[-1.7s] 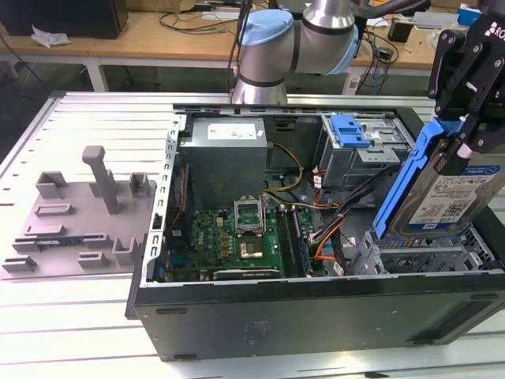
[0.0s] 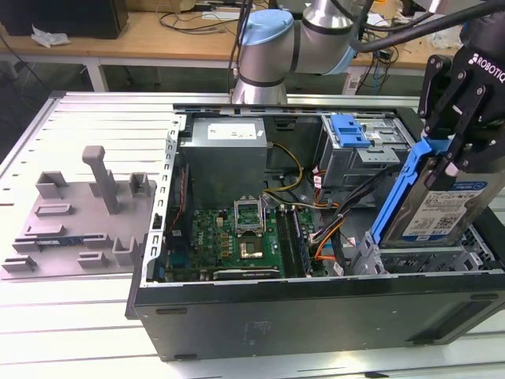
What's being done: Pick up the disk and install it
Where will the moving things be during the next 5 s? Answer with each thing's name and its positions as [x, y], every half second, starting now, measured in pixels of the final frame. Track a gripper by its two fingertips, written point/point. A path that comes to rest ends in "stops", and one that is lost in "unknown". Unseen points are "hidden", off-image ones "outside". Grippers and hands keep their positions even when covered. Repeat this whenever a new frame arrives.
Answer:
hard disk in blue caddy: [436, 197] [427, 215] [418, 232] [408, 249] [401, 263] stops
gripper: [423, 166]/[436, 184] [415, 181]/[427, 199] [414, 185]/[425, 203] [411, 190]/[423, 208] [408, 185]/[426, 215] [407, 182]/[428, 217] [407, 182]/[428, 217] [407, 182]/[428, 217] [406, 181]/[428, 216] [402, 170]/[423, 202] [403, 172]/[427, 200]

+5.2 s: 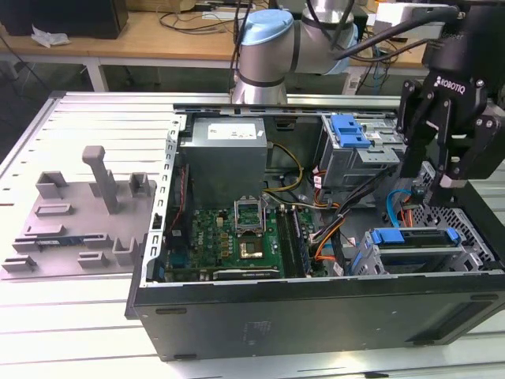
gripper: [407, 176]/[432, 201] [413, 178]/[438, 203] [410, 179]/[432, 204] [393, 168]/[411, 190] [392, 168]/[411, 187] [401, 170]/[422, 187] [419, 171]/[442, 187] [428, 174]/[443, 186] [426, 175]/[439, 187] stops

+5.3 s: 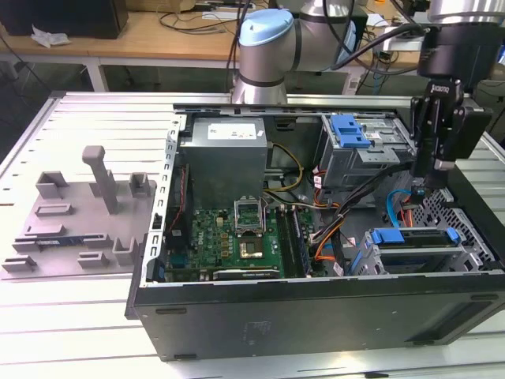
gripper: [422, 176]/[435, 186] [419, 177]/[431, 186] [418, 179]/[430, 189] [418, 183]/[427, 191] [417, 183]/[426, 191] [417, 183]/[426, 191] [416, 184]/[425, 192] [416, 185]/[425, 192] [417, 186]/[426, 193] stops

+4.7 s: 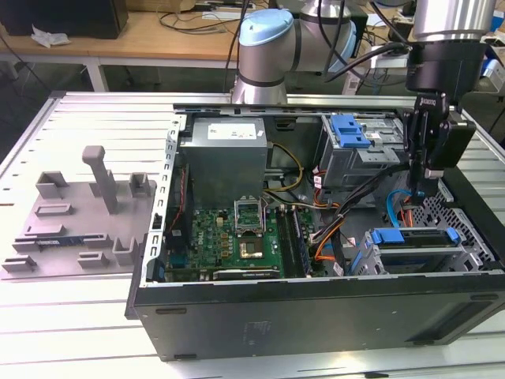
black power connector with orange wires: [411, 206] [411, 206] [411, 206] [411, 206] [411, 206] [411, 206] [411, 206] [411, 206] [414, 207] [421, 210] [426, 213]
gripper: [417, 187]/[426, 194] [421, 191]/[425, 194] [422, 191]/[426, 194] [422, 192]/[427, 195] [420, 192]/[425, 195] [420, 191]/[422, 193] [420, 191]/[422, 192] [421, 193]/[423, 194] [427, 193]/[429, 195] [432, 199]/[434, 201] [437, 207]/[439, 209]

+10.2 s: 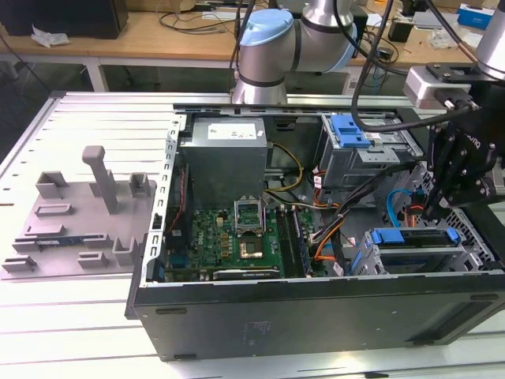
gripper: [433, 210]/[436, 214] [432, 208]/[434, 211] [433, 209]/[435, 213] [436, 214]/[438, 219] [438, 217]/[440, 221] stops

